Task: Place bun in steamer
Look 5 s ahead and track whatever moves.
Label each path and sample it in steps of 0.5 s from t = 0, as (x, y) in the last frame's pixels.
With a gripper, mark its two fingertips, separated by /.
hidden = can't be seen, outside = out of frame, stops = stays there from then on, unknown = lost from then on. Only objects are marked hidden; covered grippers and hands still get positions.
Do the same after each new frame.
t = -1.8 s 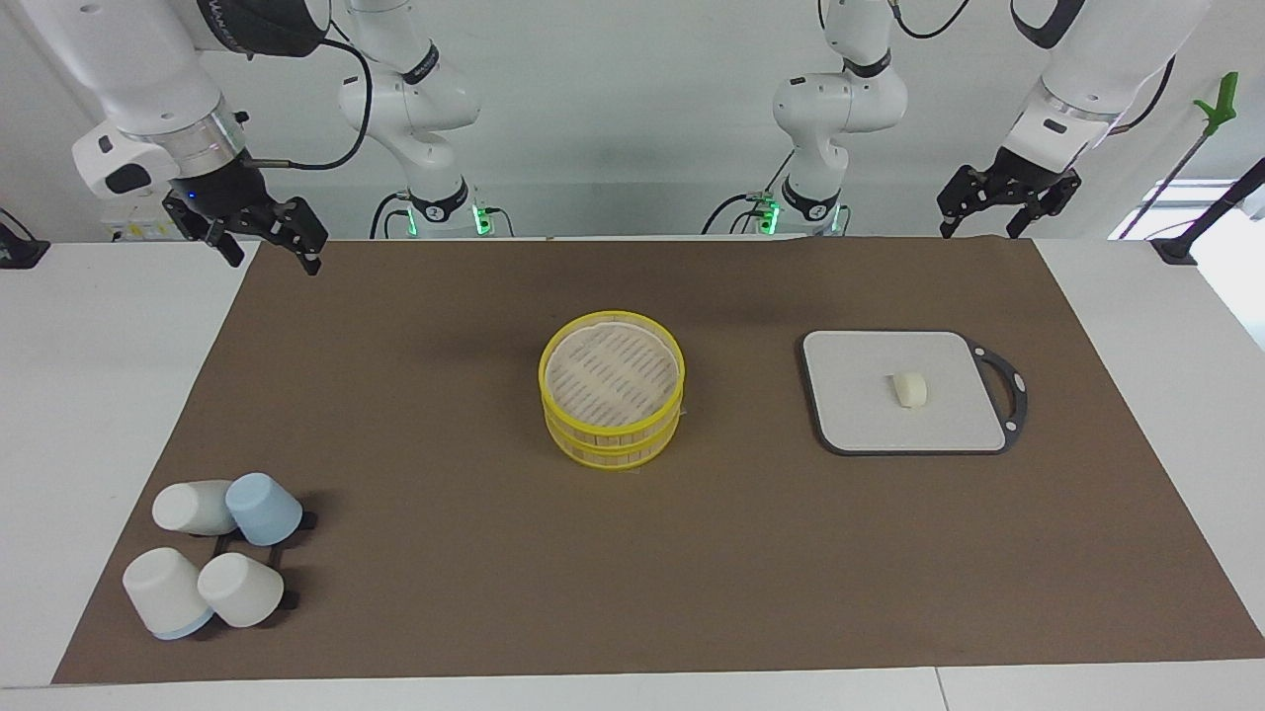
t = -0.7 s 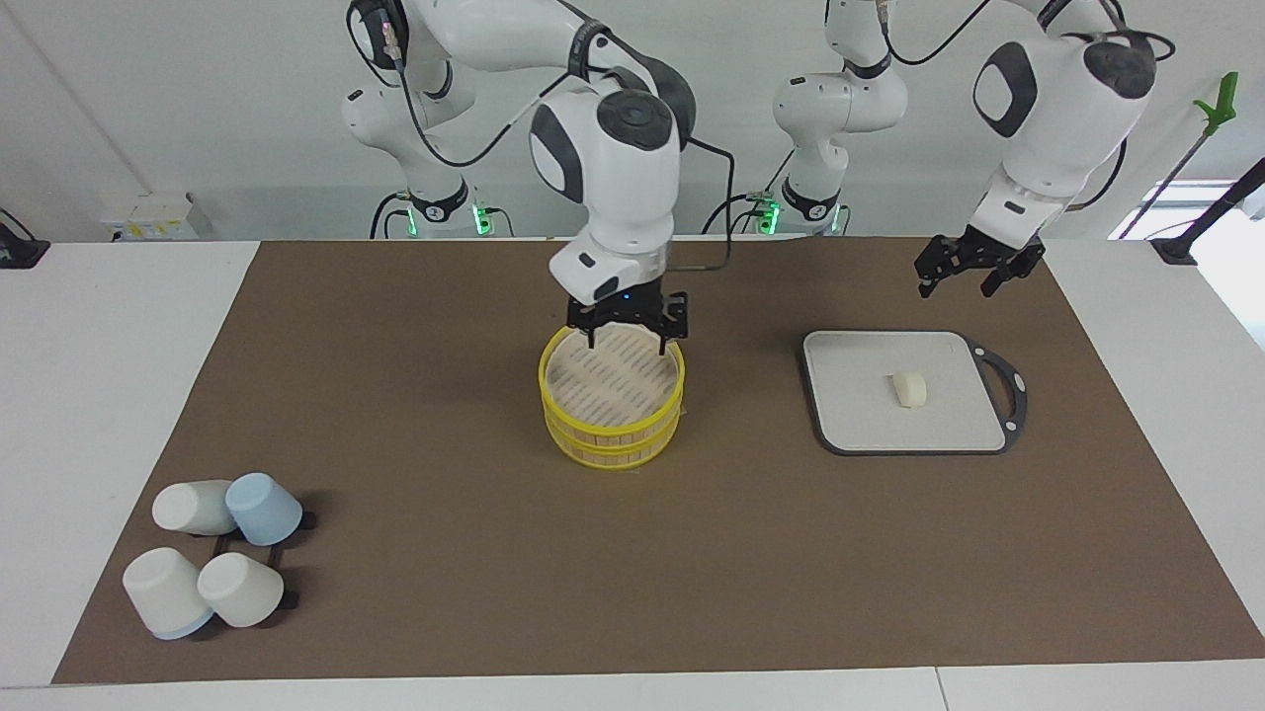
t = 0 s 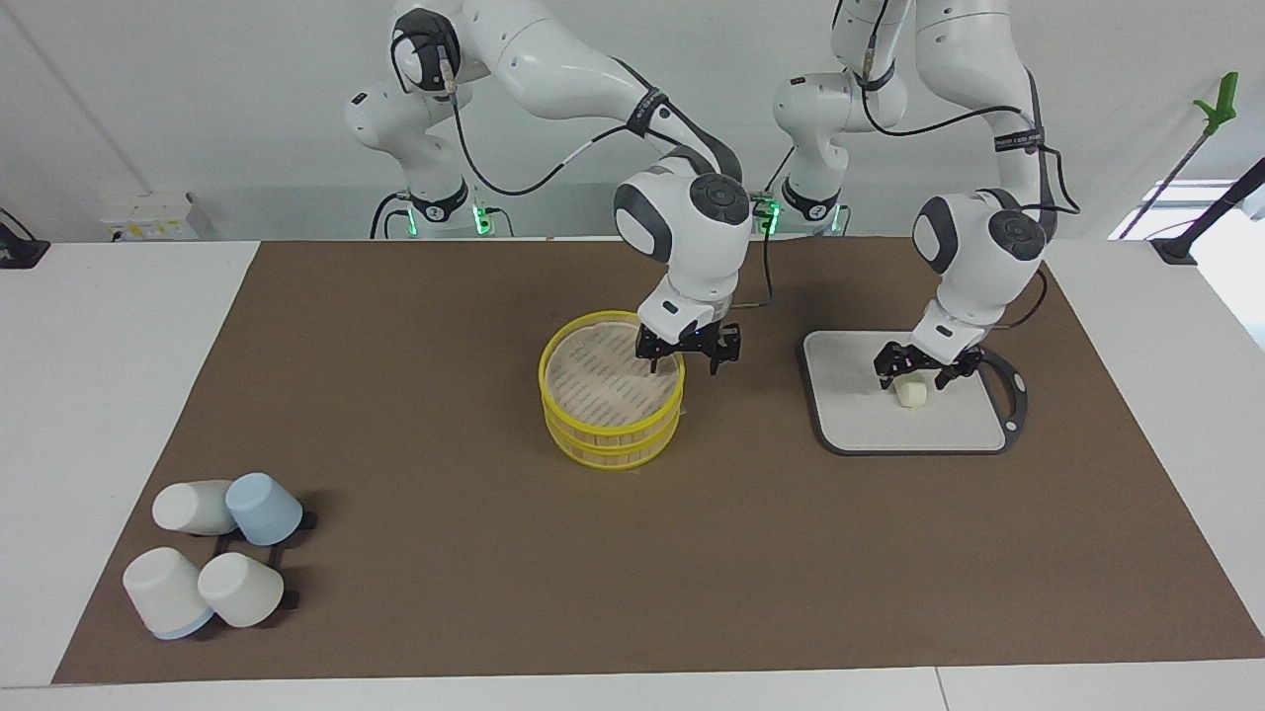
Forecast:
yellow-rimmed steamer lid: (613, 377) (612, 377) (608, 376) (508, 367) (309, 379) (233, 387) (221, 388) (295, 378) (464, 369) (574, 377) (597, 379)
small white bun: (909, 389) (909, 390) (908, 392) (922, 378) (748, 375) (656, 396) (629, 405) (627, 403) (627, 403) hidden hidden
robot's left gripper: (885, 386)/(936, 386) (883, 386)/(924, 387) (898, 389)/(908, 390) (914, 374)/(924, 374) (733, 375)/(744, 372) (626, 394)/(638, 392) (607, 405)/(638, 401) (665, 383)/(719, 371) (907, 332)/(961, 319) (959, 293)/(1015, 285) (957, 290)/(1018, 283)
robot's right gripper: (654, 371)/(709, 373) (654, 379)/(691, 380) (671, 376)/(678, 377) (594, 361)/(601, 361) (388, 345)/(396, 343) (286, 344)/(294, 342) (300, 344)/(308, 341) (351, 348)/(358, 346) (548, 343)/(555, 342) (646, 377)/(653, 376) (663, 374)/(669, 373)

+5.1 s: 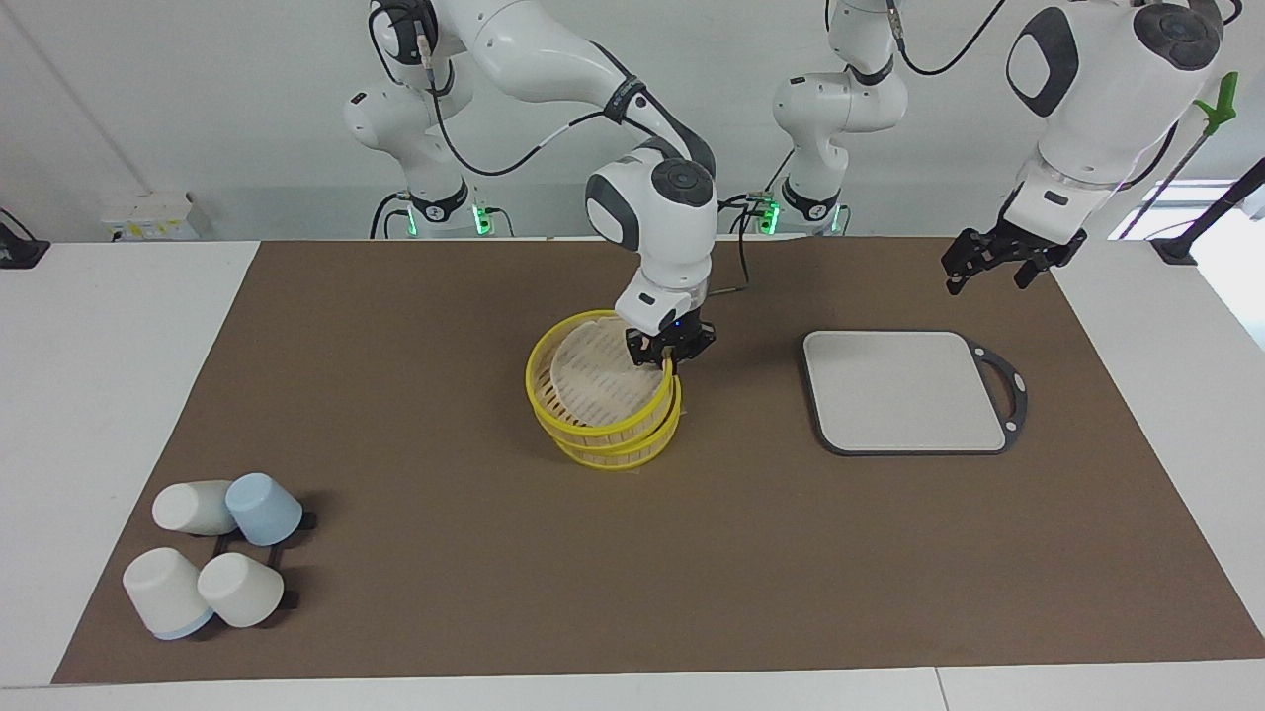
yellow-rimmed steamer lid: (599, 377) (610, 372) (607, 375) (608, 375) (607, 375) (606, 377) (602, 388) (606, 404) (615, 398) (613, 385) (613, 376)
robot's right gripper: (663, 374)/(670, 373) (674, 367)/(680, 367) (671, 375)/(677, 374) (673, 377)/(679, 377) (671, 383)/(677, 382) (671, 387)/(677, 386) (670, 390)/(676, 389) (666, 413)/(672, 413) (681, 396)/(688, 396) (676, 384)/(682, 383) (671, 375)/(677, 374)

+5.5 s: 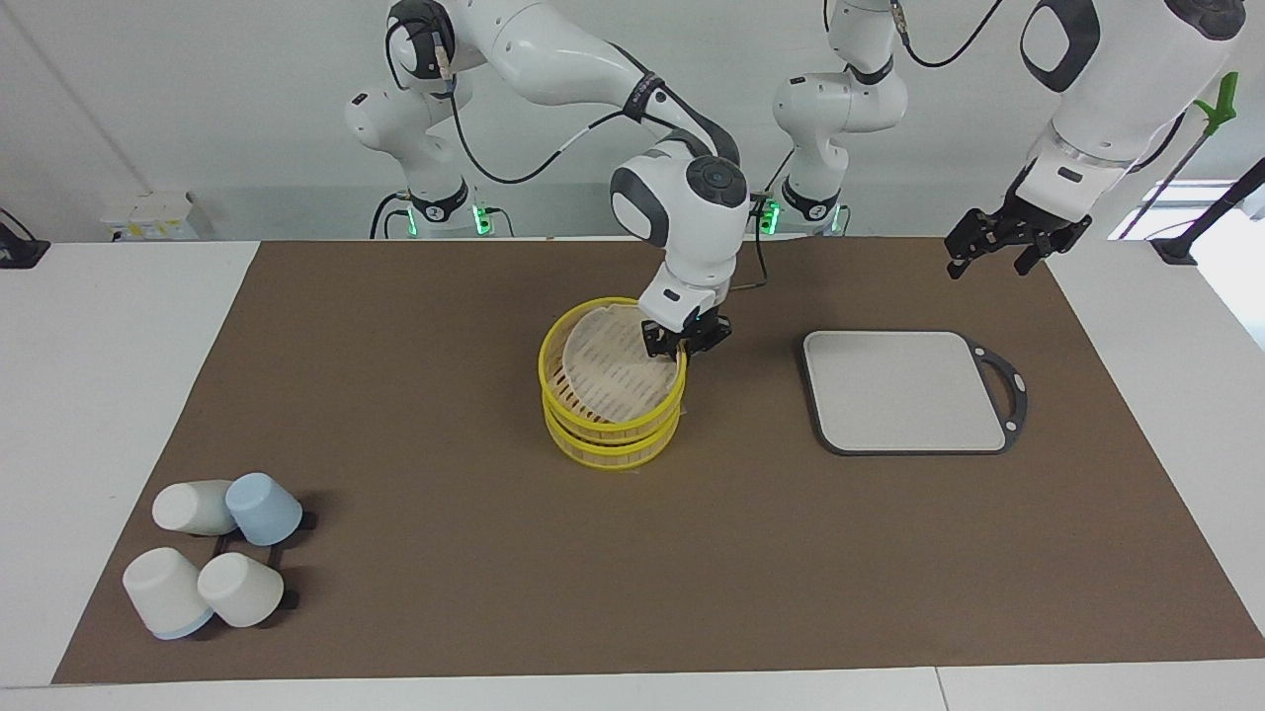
robot's right gripper: (675, 365)/(681, 364) (676, 374)/(682, 374) (673, 376)/(680, 375) (671, 375)/(681, 375) (645, 375)/(699, 372) (512, 317)/(579, 320) (378, 276)/(450, 273) (332, 274)/(404, 272) (284, 274)/(353, 276) (271, 280)/(339, 282) (267, 281)/(335, 282)

